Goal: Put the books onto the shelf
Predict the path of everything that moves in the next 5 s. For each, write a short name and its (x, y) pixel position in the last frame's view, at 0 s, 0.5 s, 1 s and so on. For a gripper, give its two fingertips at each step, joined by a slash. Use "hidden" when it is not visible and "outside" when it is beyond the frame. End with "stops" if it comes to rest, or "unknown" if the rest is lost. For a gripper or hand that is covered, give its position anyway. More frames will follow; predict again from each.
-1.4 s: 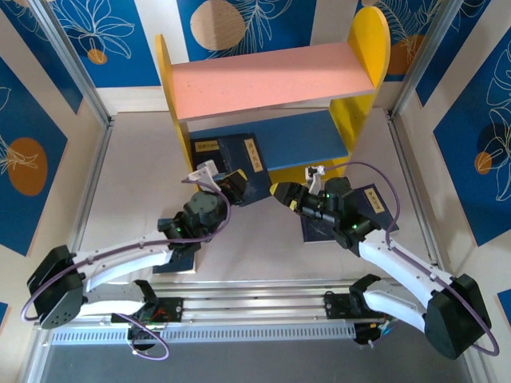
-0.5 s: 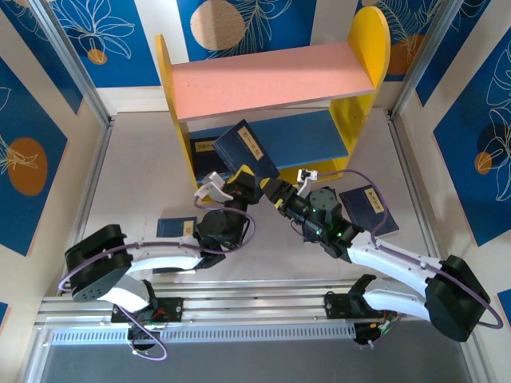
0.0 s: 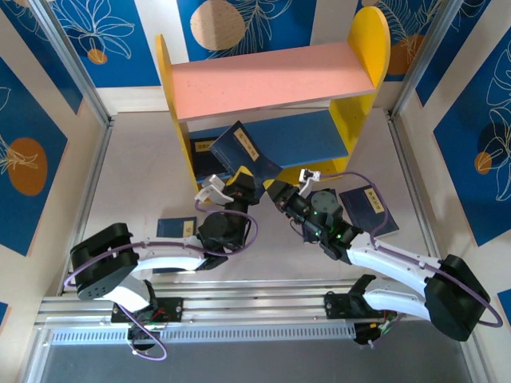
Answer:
dark blue book with four-character label: (246, 158) (260, 160) (274, 163) (282, 166) (279, 172) (271, 181) (263, 186) (258, 187) (252, 184) (248, 182) (248, 174)
robot's left gripper: (242, 169)/(243, 168) (240, 172)/(250, 168) (231, 162)/(244, 157) (218, 179)/(232, 175) (231, 191)/(244, 186) (237, 191)/(248, 186) (241, 189)/(243, 188) (236, 189)/(237, 189) (231, 187)/(232, 187) (227, 189)/(228, 188) (222, 191)/(229, 188)
robot's right gripper: (266, 183)/(267, 184) (275, 179)/(275, 179) (297, 173)/(297, 173) (311, 175)/(311, 175) (307, 178)/(307, 178) (296, 183)/(297, 183) (292, 187)/(292, 187) (286, 187)/(291, 191) (275, 193)/(281, 197) (272, 191)/(272, 191) (273, 181)/(273, 181)

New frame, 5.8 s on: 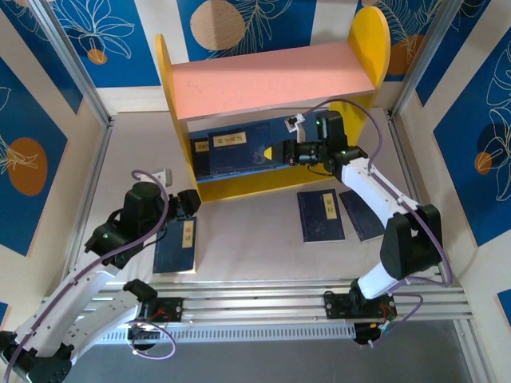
dark blue book with four-character label: (242, 148) (227, 150) (223, 149) stops
dark blue book with two-character label: (176, 245) (176, 245) (176, 245) (176, 245) (176, 245) (176, 245) (176, 245) (176, 245) (176, 245) (176, 245) (199, 239)
robot's left gripper: (181, 197)/(196, 194) (173, 198)/(189, 193) (171, 200)/(187, 195) (170, 201)/(186, 196) (169, 201)/(185, 196) (169, 201)/(185, 196) (169, 201)/(185, 196) (169, 203)/(185, 197) (167, 222)/(185, 216) (175, 245)/(192, 237) (193, 243)/(211, 238)
robot's right gripper: (266, 154)/(266, 154) (250, 151)/(251, 151) (245, 150)/(246, 150) (241, 150)/(245, 150) (243, 152)/(254, 150) (246, 150)/(257, 148) (244, 151)/(252, 150) (245, 151)/(255, 149) (269, 169)/(280, 166) (270, 211)/(282, 209) (266, 211)/(278, 209)

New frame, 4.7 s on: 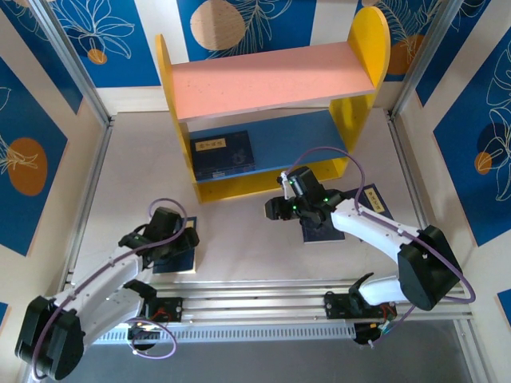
dark blue book with two-character label: (176, 245) (215, 235) (253, 232) (259, 232) (259, 232) (256, 232) (251, 233) (247, 233) (242, 234) (237, 235) (232, 234)
robot's left gripper: (176, 246)/(194, 239) (216, 238)/(233, 234) (262, 234)/(277, 232) (242, 223)/(259, 222) (220, 233)/(238, 231) stops
robot's right gripper: (268, 210)/(280, 208) (267, 211)/(279, 209) (283, 221)/(295, 221) (280, 229)/(291, 229) (271, 231)/(283, 230) (267, 231)/(279, 231) (256, 232)/(268, 230) (257, 233)/(267, 231) (253, 232)/(259, 231) (250, 231)/(254, 230) (238, 230)/(242, 229)

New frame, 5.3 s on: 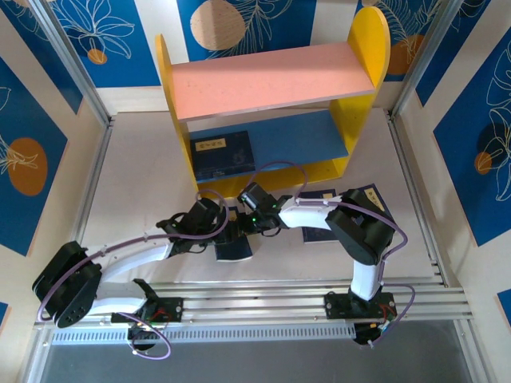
dark blue book with two-character label: (230, 234) (230, 233) (232, 231) (234, 231) (233, 228) (233, 228) (232, 225) (237, 185) (236, 111) (235, 40) (243, 22)
robot's left gripper: (221, 233)/(236, 232) (224, 231)/(234, 231) (225, 230)/(232, 229) (225, 229)/(232, 229) (226, 228)/(230, 228) (227, 228)/(229, 228) (227, 225)/(229, 225) (230, 189)/(232, 190) (231, 120)/(233, 121) (223, 51)/(226, 51) (229, 22)/(232, 21)
robot's right gripper: (238, 230)/(242, 229) (236, 230)/(244, 229) (240, 229)/(249, 228) (246, 229)/(254, 228) (246, 229)/(255, 228) (247, 229)/(256, 228) (255, 227)/(263, 226) (259, 217)/(268, 216) (268, 173)/(278, 170) (278, 114)/(285, 107) (263, 91)/(269, 86)

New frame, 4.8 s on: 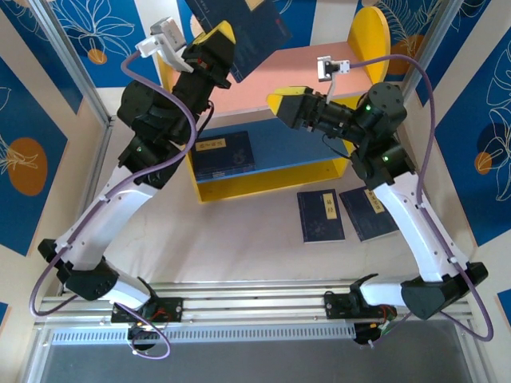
dark blue book with two-character label: (237, 22) (252, 23) (249, 27) (256, 28) (272, 48) (282, 72) (280, 94) (275, 113) (267, 128) (268, 129) (262, 126)
robot's left gripper: (224, 25)/(227, 25) (241, 28)/(243, 27) (240, 37)/(243, 37) (221, 44)/(234, 42) (213, 67)/(233, 70) (234, 117)/(250, 124) (217, 127)/(235, 133) (221, 130)/(236, 136) (226, 132)/(237, 137) (233, 135)/(234, 136) (232, 135)/(234, 136)
robot's right gripper: (268, 98)/(274, 92) (265, 75)/(270, 71) (265, 59)/(265, 60) (273, 57)/(273, 57) (296, 74)/(297, 74) (304, 101)/(305, 101) (304, 119)/(305, 117) (300, 131)/(301, 130) (290, 144)/(290, 142) (289, 145)/(290, 143) (289, 142)/(290, 139)

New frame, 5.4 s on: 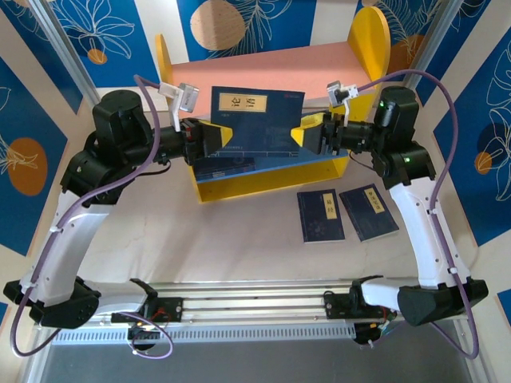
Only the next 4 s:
dark blue book with two-character label: (256, 123) (249, 113) (248, 105) (238, 93) (222, 81) (214, 81) (213, 82) (214, 86) (216, 90)
robot's left gripper: (228, 130)/(230, 131) (223, 123)/(224, 124) (223, 119)/(225, 120) (188, 112)/(201, 114) (161, 116)/(176, 117) (145, 121)/(161, 121) stops
robot's right gripper: (292, 132)/(296, 125) (289, 129)/(292, 122) (284, 125)/(285, 124) (278, 113)/(278, 113) (260, 94)/(260, 94) (247, 96)/(248, 96) (243, 95)/(245, 95) (241, 94)/(250, 92) (245, 94)/(258, 91)

